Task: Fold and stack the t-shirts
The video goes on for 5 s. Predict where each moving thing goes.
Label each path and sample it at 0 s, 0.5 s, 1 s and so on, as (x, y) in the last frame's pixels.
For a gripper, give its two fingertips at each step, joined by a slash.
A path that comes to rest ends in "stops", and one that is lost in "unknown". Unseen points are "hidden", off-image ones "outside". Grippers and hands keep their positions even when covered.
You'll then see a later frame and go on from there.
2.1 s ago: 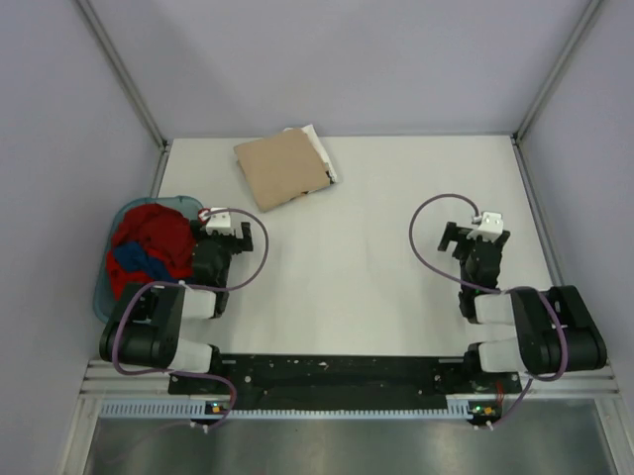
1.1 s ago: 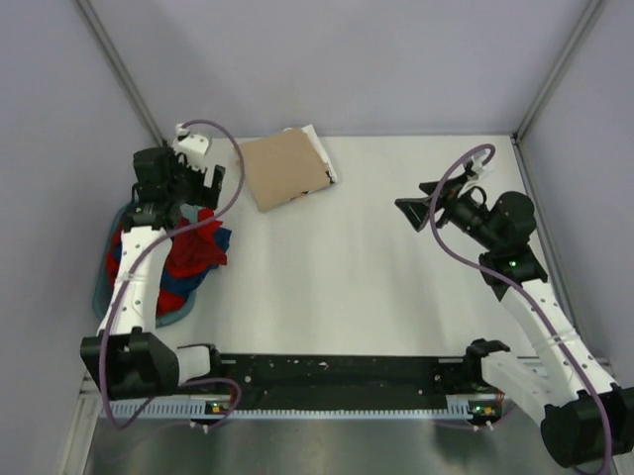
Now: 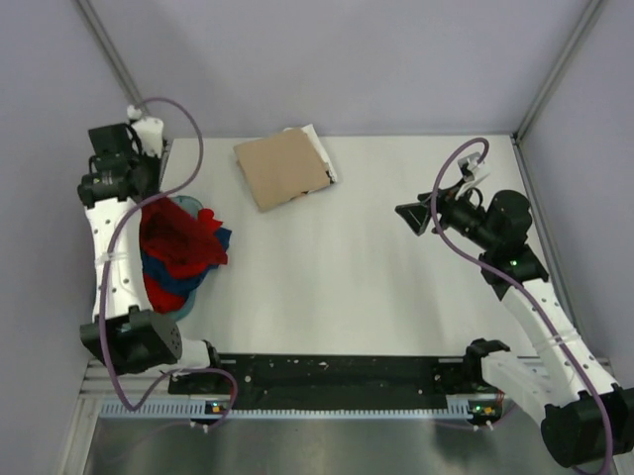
dark red t-shirt: (176, 235) (207, 248) (255, 280) (267, 294) (260, 292) (260, 292) (341, 259) (388, 281) (390, 284) (388, 283) (374, 272)
bright red t-shirt: (161, 269) (153, 275) (144, 279) (142, 280) (142, 280) (142, 280) (167, 266) stops
blue t-shirt: (170, 266) (161, 263) (147, 263) (145, 263) (145, 263) (145, 263) (161, 269) stops
robot's left gripper: (152, 185)/(152, 185) (142, 97)/(142, 97) (355, 260)/(355, 265) (288, 212)/(304, 249) (130, 209)/(174, 213) (127, 217)/(171, 219) (126, 197)/(171, 200) (283, 197)/(305, 220) (382, 274)/(388, 304) (376, 280)/(382, 309) (349, 278)/(349, 278)
robot's right gripper: (397, 206)/(418, 195) (395, 202)/(416, 191) (403, 200)/(427, 195) (363, 224)/(387, 215) (241, 306)/(251, 281) (242, 292)/(243, 291) (370, 168)/(371, 167) (440, 247)/(467, 268) (450, 217)/(484, 230) (430, 223)/(460, 231) (425, 231)/(426, 231)

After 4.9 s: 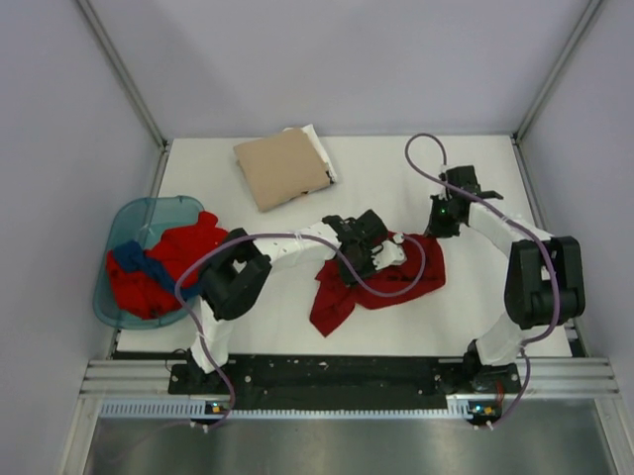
dark red t-shirt: (376, 275) (367, 270) (359, 267) (352, 264) (352, 264) (354, 259) (365, 239) (363, 200) (350, 221) (368, 269) (365, 270)
robot's left gripper: (353, 284)/(353, 284) (299, 174)/(299, 174) (309, 297)/(308, 311) (289, 273)/(293, 289) (295, 307)/(295, 326) (306, 313)/(305, 329) (310, 302)/(310, 302) (251, 163)/(251, 163) (256, 201)/(263, 214) (305, 286)/(304, 304) (318, 266)/(313, 285)
robot's right gripper: (426, 235)/(427, 236) (434, 169)/(435, 169) (436, 248)/(454, 262) (385, 242)/(407, 240) (398, 266)/(401, 265) (413, 227)/(414, 227) (444, 202)/(445, 202) (482, 134)/(483, 134) (471, 162)/(472, 162) (438, 204)/(439, 204) (440, 204)/(441, 204)

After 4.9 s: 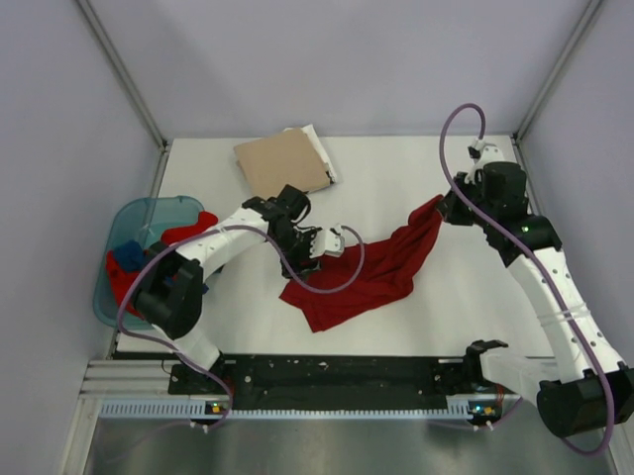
dark red t-shirt: (365, 270) (365, 270) (366, 270) (370, 225) (439, 183) (405, 257) (384, 249) (386, 239) (387, 237) stops
robot's left gripper: (309, 263)/(307, 281) (333, 274)/(325, 290) (317, 291)/(313, 300) (306, 256)/(306, 256) (249, 149)/(249, 149) (234, 176)/(234, 176) (301, 151)/(301, 151) (293, 147)/(303, 172) (285, 273)/(284, 294) (281, 292)/(279, 314) (281, 300)/(281, 300)
robot's right gripper: (440, 204)/(441, 204) (441, 206)/(442, 206) (447, 205)/(449, 205) (468, 185)/(469, 185) (626, 142)/(628, 142) (592, 165)/(595, 166) (464, 152)/(466, 153) (456, 183)/(492, 194) (461, 280)/(484, 307) (465, 300)/(474, 318) (478, 291)/(478, 292)

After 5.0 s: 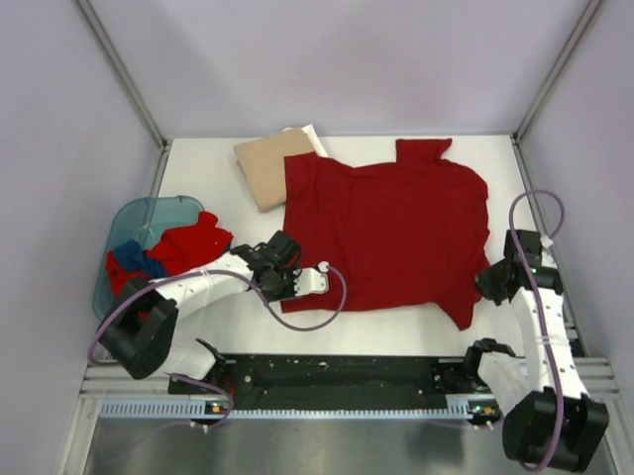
dark red t-shirt: (386, 234) (386, 235) (386, 236) (387, 231) (397, 209) (435, 211) (422, 191) (418, 151) (411, 208) (406, 243) (410, 235)
robot's left gripper: (280, 298)/(280, 298) (270, 278)/(272, 293) (295, 308)/(292, 324) (295, 318)/(295, 318) (281, 234)/(281, 234) (240, 164)/(240, 164) (278, 126)/(278, 126) (280, 57)/(280, 57) (282, 196)/(282, 196) (272, 298)/(272, 298) (295, 244)/(295, 244)
robot's right gripper: (479, 287)/(480, 289) (471, 276)/(472, 277) (462, 281)/(463, 282) (464, 280)/(464, 281) (502, 225)/(503, 226) (548, 178)/(550, 179) (532, 114)/(533, 115) (571, 61)/(573, 62) (492, 230)/(493, 230) (455, 299)/(456, 300) (467, 274)/(468, 275)

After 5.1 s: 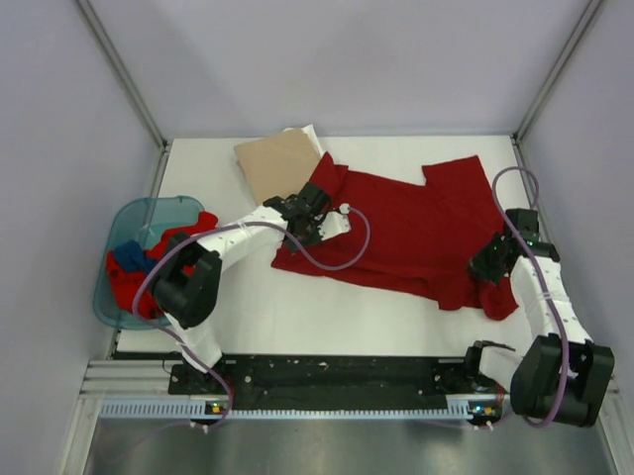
dark red t-shirt: (411, 234) (411, 230) (413, 229) (413, 229) (413, 229) (415, 237) (414, 252) (410, 260) stops
robot's left gripper: (294, 242)/(294, 242) (296, 222)/(296, 222) (284, 184)/(292, 196) (280, 224)/(288, 240) (288, 247)/(289, 265) (294, 259)/(294, 259) (289, 316)/(288, 321) (292, 257)/(295, 277) (298, 275)/(299, 285) (298, 280)/(298, 280) (297, 277)/(297, 277)
robot's right gripper: (469, 270)/(470, 271) (473, 264)/(474, 265) (472, 223)/(489, 238) (495, 255)/(512, 282) (502, 294)/(508, 315) (504, 306)/(504, 308) (522, 308)/(523, 310) (512, 287)/(520, 311) (487, 263)/(509, 293) (455, 294)/(474, 317) (459, 300)/(470, 313)

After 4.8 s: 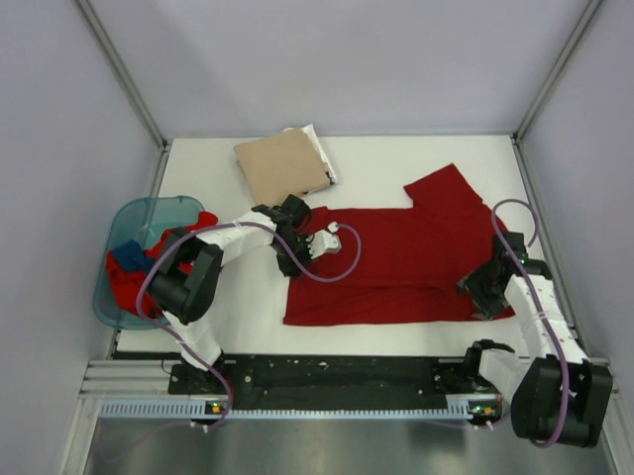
dark red t-shirt: (410, 260) (410, 260) (410, 260) (410, 259) (410, 258) (410, 258) (410, 257) (413, 264) (416, 271) (418, 281) (418, 285)
robot's left gripper: (298, 278)/(298, 278) (297, 276)/(297, 276) (296, 275)/(296, 275) (295, 274)/(295, 274) (294, 274)/(294, 274) (294, 272)/(294, 272) (288, 263)/(292, 274) (290, 296)/(289, 314) (291, 309)/(291, 309) (293, 341)/(293, 341) (300, 266)/(303, 295)
robot's right gripper: (460, 296)/(474, 313) (460, 300)/(470, 312) (468, 295)/(469, 296) (455, 257)/(456, 257) (448, 246)/(457, 248) (461, 225)/(482, 232) (521, 274)/(534, 293) (520, 303)/(525, 323) (528, 313)/(529, 314) (543, 339)/(543, 340) (545, 297)/(548, 334)

